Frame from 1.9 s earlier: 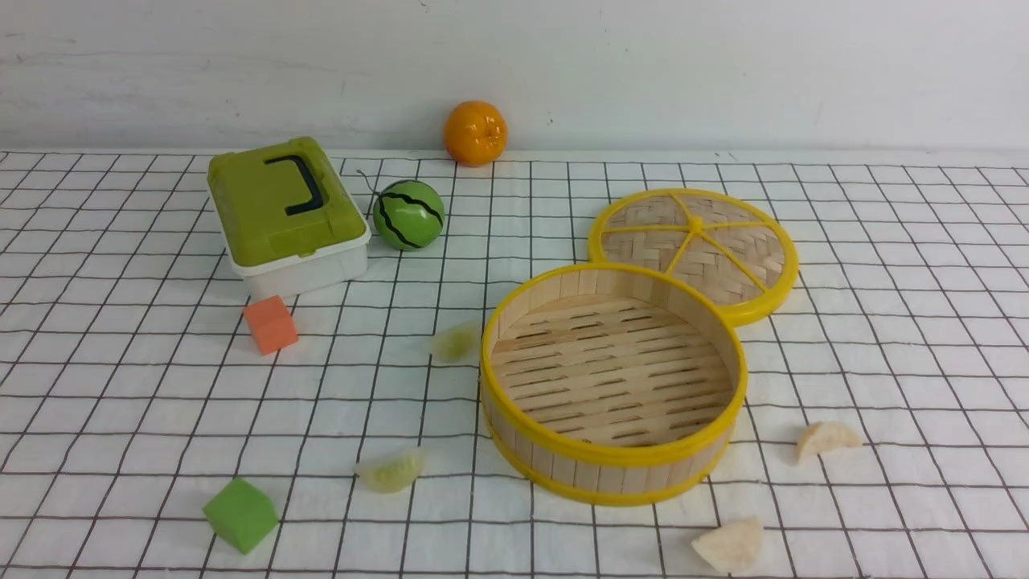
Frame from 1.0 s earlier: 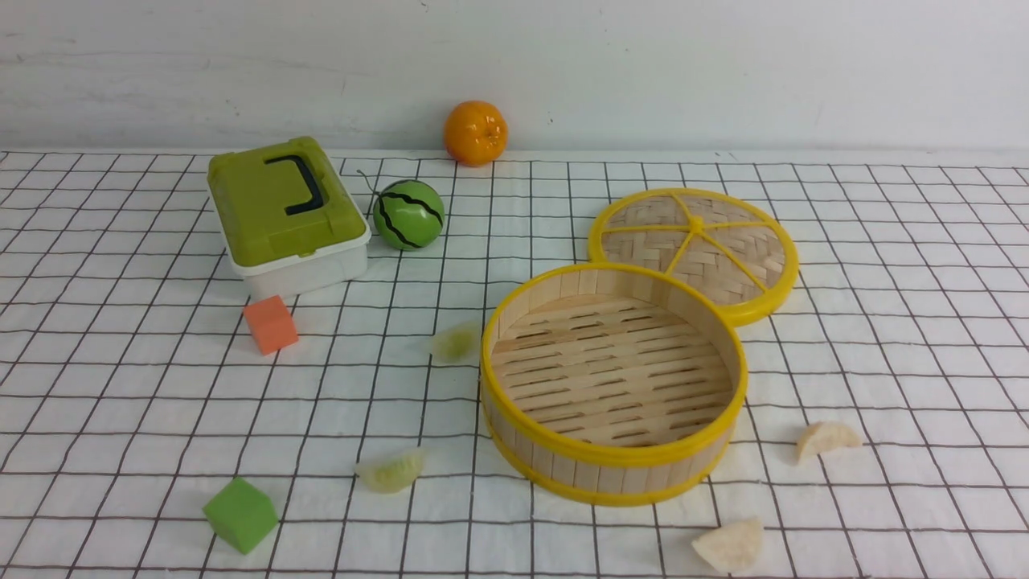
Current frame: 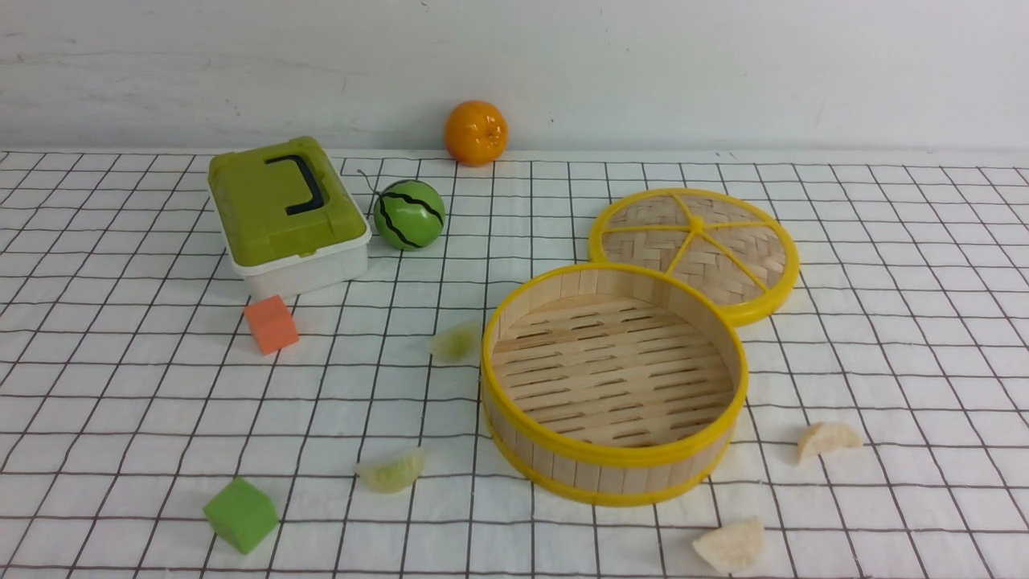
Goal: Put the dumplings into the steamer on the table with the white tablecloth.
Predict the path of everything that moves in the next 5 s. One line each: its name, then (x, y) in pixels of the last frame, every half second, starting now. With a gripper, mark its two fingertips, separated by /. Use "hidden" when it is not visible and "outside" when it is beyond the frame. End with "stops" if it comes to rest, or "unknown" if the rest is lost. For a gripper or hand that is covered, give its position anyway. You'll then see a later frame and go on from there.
robot's left gripper: outside outside outside (13, 559)/outside outside (72, 433)/(72, 433) (277, 372)/(307, 377) (335, 321)/(393, 329) (414, 324)/(459, 340) (439, 337)/(462, 347) (608, 260)/(641, 266)
robot's right gripper: outside outside outside outside outside (992, 377)/(992, 377) (827, 517)/(828, 515) (830, 536)/(832, 534) (826, 521)/(828, 518) (831, 521)/(833, 516) (871, 517)/(874, 511)

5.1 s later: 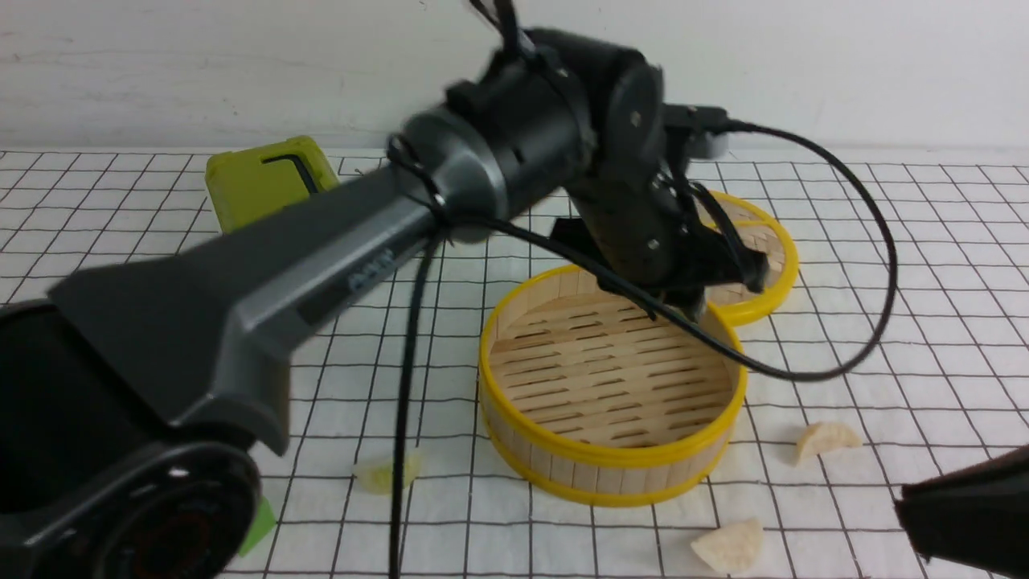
pale green dumpling: (391, 470) (391, 470) (391, 470) (391, 470) (391, 470) hidden hidden (564, 310) (563, 329) stops
robot's left gripper: (657, 290)/(690, 297) (623, 340)/(653, 340) (582, 296)/(650, 303) (398, 386)/(472, 405) (318, 434)/(365, 467) (369, 466)/(408, 497) (422, 377)/(439, 381) (575, 333)/(593, 335) (565, 328)/(581, 328) (512, 316)/(569, 325) (388, 191)/(427, 199)
robot's right gripper: (904, 519)/(906, 513) outside outside outside (1025, 577)/outside (1025, 577)/outside (1023, 574)/outside (1021, 560)/(1027, 537) (1024, 559)/outside outside/(1021, 569) outside

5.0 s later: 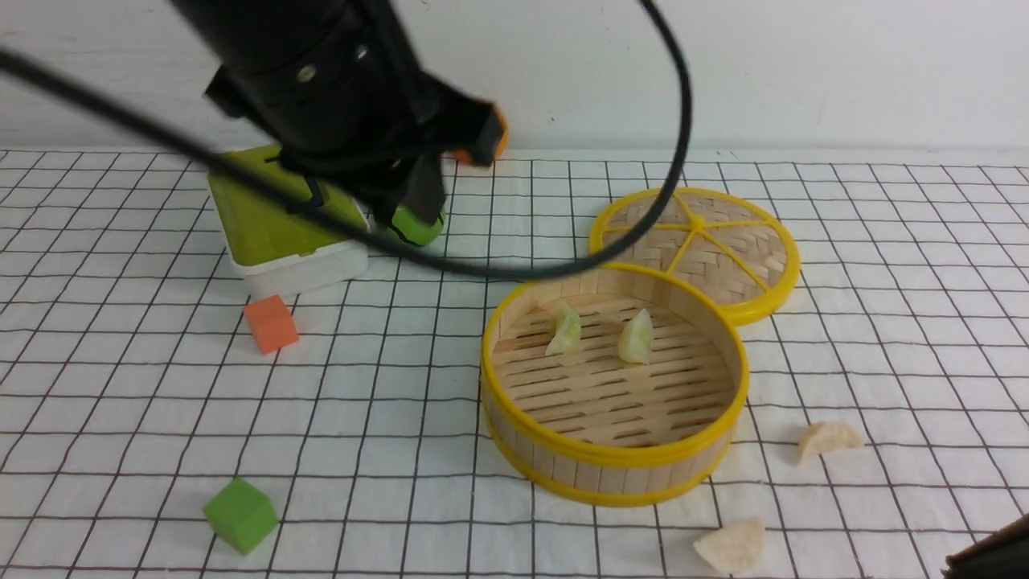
white dumpling: (730, 545) (730, 545) (730, 545) (730, 545) (719, 505) (613, 349) (582, 405) (561, 392) stops
white dumpling: (828, 441) hidden hidden (828, 441) (828, 441) (828, 441) (828, 441) (828, 441) (828, 440) (821, 430) (811, 416)
robot's left gripper: (388, 191)/(427, 199) outside outside outside outside outside outside outside outside outside outside
robot's right gripper: outside outside outside/(746, 550) outside/(720, 524) (718, 518)/(716, 477) (572, 346)/(607, 328) (554, 413)/(598, 396) (655, 363)/(708, 333) (814, 417)/(875, 408) (788, 428)/(850, 431) (800, 443)/(822, 444)

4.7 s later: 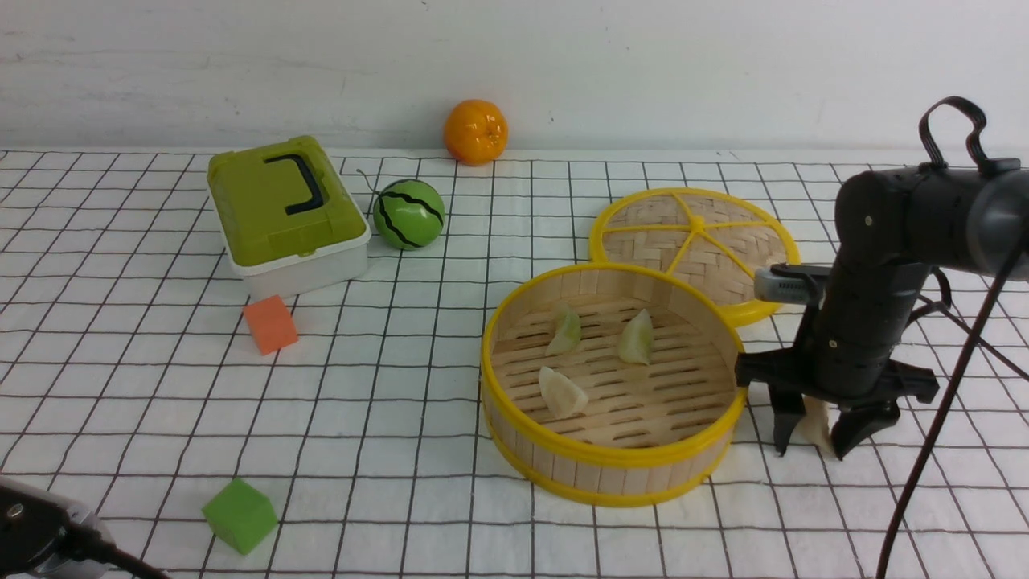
white dumpling: (818, 426) (806, 410) (793, 393) (783, 380) (781, 369) (745, 328) (631, 393) (617, 404) stops
robot's right gripper: (779, 442)/(834, 447) (815, 436)/(829, 436) (778, 419)/(855, 424) (757, 360)/(815, 376) (773, 380)/(810, 388) (717, 316)/(738, 313) (615, 398)/(636, 393) (608, 382)/(658, 369) (725, 240)/(744, 233) (1017, 252)/(1019, 251) outside

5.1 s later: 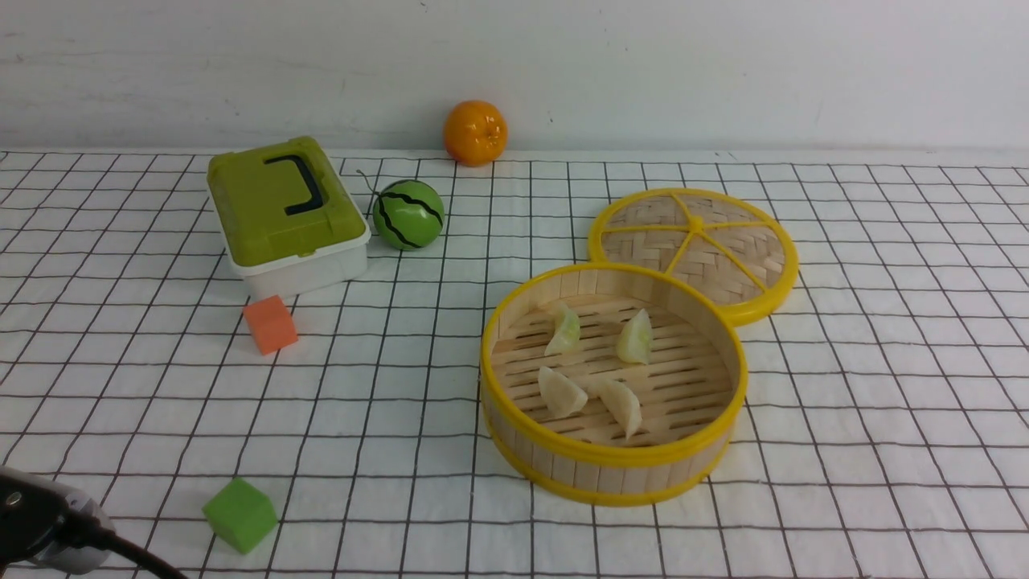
robot's left gripper: outside outside outside outside outside outside (33, 464)/(33, 464) outside outside outside outside

